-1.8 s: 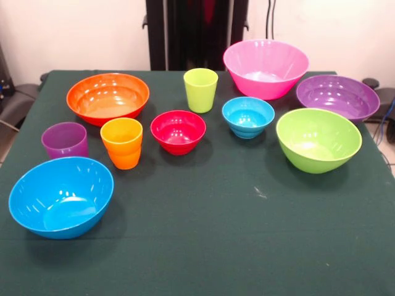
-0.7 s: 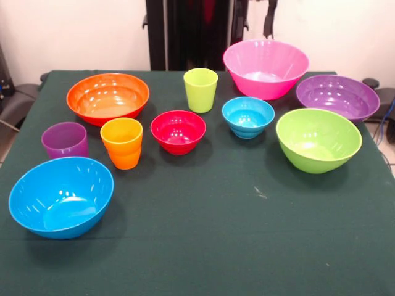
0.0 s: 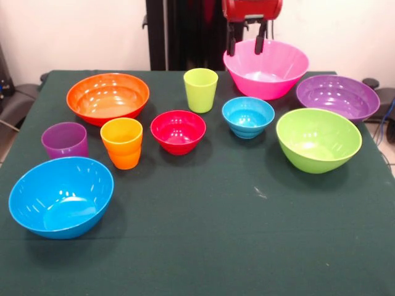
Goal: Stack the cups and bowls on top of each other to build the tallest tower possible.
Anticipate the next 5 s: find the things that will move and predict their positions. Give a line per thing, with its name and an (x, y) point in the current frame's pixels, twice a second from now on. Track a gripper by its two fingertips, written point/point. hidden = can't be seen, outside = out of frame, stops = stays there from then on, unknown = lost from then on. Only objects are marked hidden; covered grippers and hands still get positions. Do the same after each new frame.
gripper: (257, 53)/(237, 55) (258, 57)/(238, 59) (257, 55)/(237, 57) (257, 52)/(237, 54) (260, 52)/(240, 55) (244, 48)/(222, 50) (240, 34)/(216, 34) (237, 27)/(212, 26) (216, 24)/(191, 24) (208, 28)/(182, 28) (210, 32)/(185, 33)

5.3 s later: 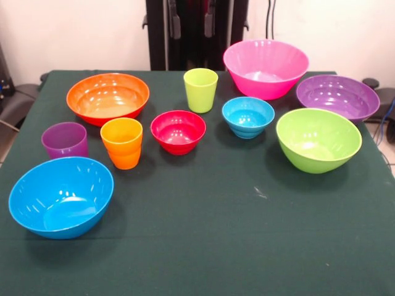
gripper: (208, 35)/(184, 36) (204, 49)/(181, 52) (196, 61)/(174, 64) (192, 68)/(172, 72) (192, 71)/(172, 75) (188, 65)/(168, 70) (188, 59)/(168, 63) (190, 58)/(170, 63) (186, 57)/(167, 62) (184, 56)/(165, 60) (185, 63)/(167, 67)

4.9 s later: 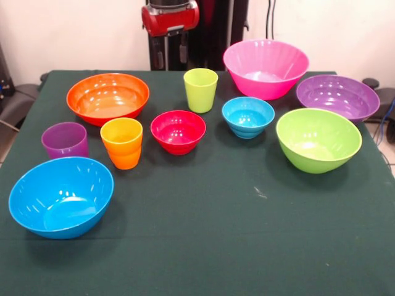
gripper: (184, 62)/(166, 66) (191, 66)/(174, 71) (198, 66)/(182, 71) (200, 65)/(184, 70) (197, 55)/(180, 59) (193, 46)/(174, 49) (200, 46)/(181, 49) (210, 48)/(192, 52) (213, 52)/(195, 56) (207, 51)/(188, 55) (204, 43)/(183, 46)

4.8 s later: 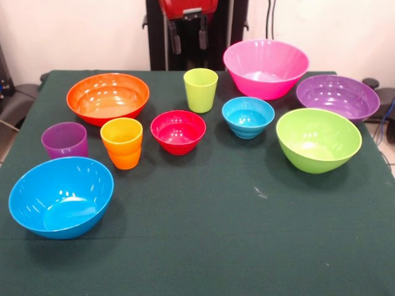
gripper: (204, 48)/(184, 52) (207, 35)/(186, 38) (214, 32)/(192, 35) (215, 34)/(191, 37) (214, 43)/(190, 47) (212, 56)/(189, 60) (211, 68)/(189, 72) (208, 75)/(186, 80) (197, 84)/(176, 89) (195, 89)/(174, 94) (197, 85)/(175, 90)

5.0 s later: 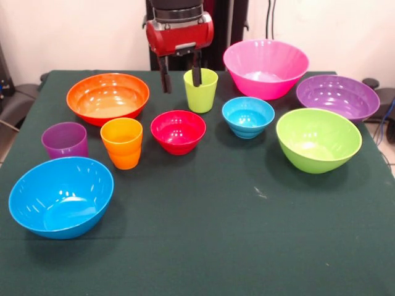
gripper: (197, 85)/(175, 90) (187, 77)/(164, 80) (178, 72)/(156, 75) (183, 67)/(162, 71) (185, 61)/(164, 65) (179, 56)/(159, 59) (180, 54)/(160, 58) (180, 51)/(160, 54) (179, 52)/(159, 56) (190, 60)/(171, 64) (186, 60)/(167, 62)

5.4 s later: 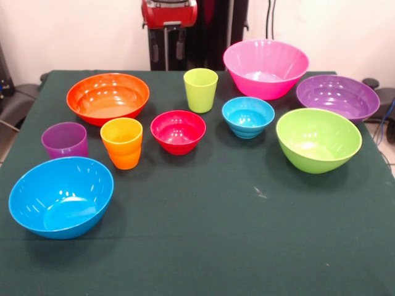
gripper: (180, 58)/(161, 60) (182, 60)/(164, 62) (193, 65)/(175, 68) (201, 68)/(184, 71) (199, 67)/(183, 70) (198, 66)/(181, 69) (201, 68)/(184, 71) (199, 69)/(182, 72) (193, 67)/(173, 68) (193, 66)/(174, 67) (198, 67)/(178, 68)

